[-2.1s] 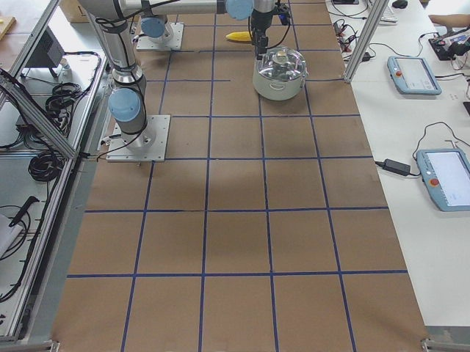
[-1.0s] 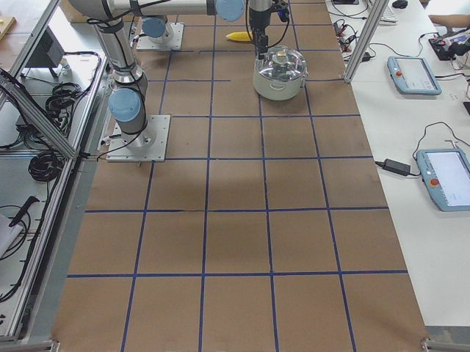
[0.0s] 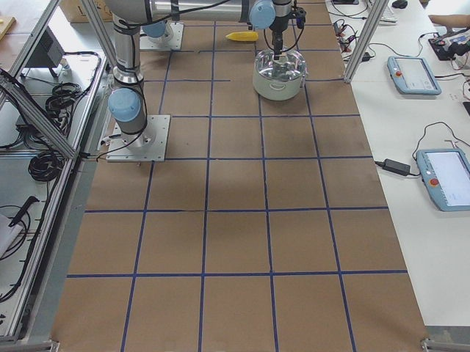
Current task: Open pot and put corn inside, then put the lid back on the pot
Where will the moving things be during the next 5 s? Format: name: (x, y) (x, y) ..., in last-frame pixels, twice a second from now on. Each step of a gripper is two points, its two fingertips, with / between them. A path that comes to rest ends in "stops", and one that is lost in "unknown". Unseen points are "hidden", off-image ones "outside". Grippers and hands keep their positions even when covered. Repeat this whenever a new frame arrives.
glass pot lid: (281, 63) (281, 63) (281, 63) (282, 59) (283, 55) (285, 62) (287, 72) (285, 85) (282, 98) stops
right gripper: (277, 60)/(277, 54) (280, 61)/(280, 55) (283, 61)/(283, 55) (283, 56)/(283, 52) (283, 51)/(283, 48) (288, 59)/(288, 55) (291, 69)/(291, 65) (288, 82)/(288, 78) (286, 95)/(286, 90) stops
left gripper: (250, 31)/(250, 26) (249, 34)/(249, 30) (248, 37)/(248, 33) (247, 38)/(247, 33) (247, 38)/(247, 34) (248, 33)/(248, 29) (251, 31)/(251, 28) (261, 40)/(261, 36) (272, 49)/(272, 45) (275, 56)/(275, 52) (279, 64)/(279, 59)

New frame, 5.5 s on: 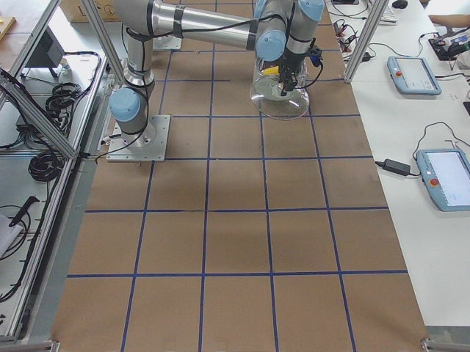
glass pot lid: (280, 98) (280, 86) (280, 74) (282, 64) (286, 61) (285, 61) (284, 62) stops
right gripper: (283, 95)/(283, 91) (283, 84)/(283, 79) (282, 72)/(282, 68) (283, 62)/(283, 58) (287, 57)/(287, 53) (286, 57)/(286, 54) (284, 59)/(284, 55) (283, 60)/(283, 56) stops

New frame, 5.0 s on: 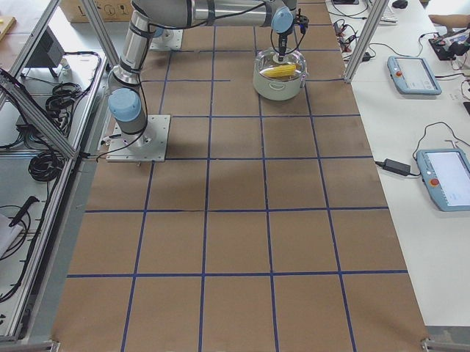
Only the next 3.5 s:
right gripper: (281, 61)/(281, 56) (278, 61)/(278, 55) (275, 60)/(275, 55) (271, 63)/(271, 56) (267, 65)/(267, 59) (266, 65)/(265, 58) stops

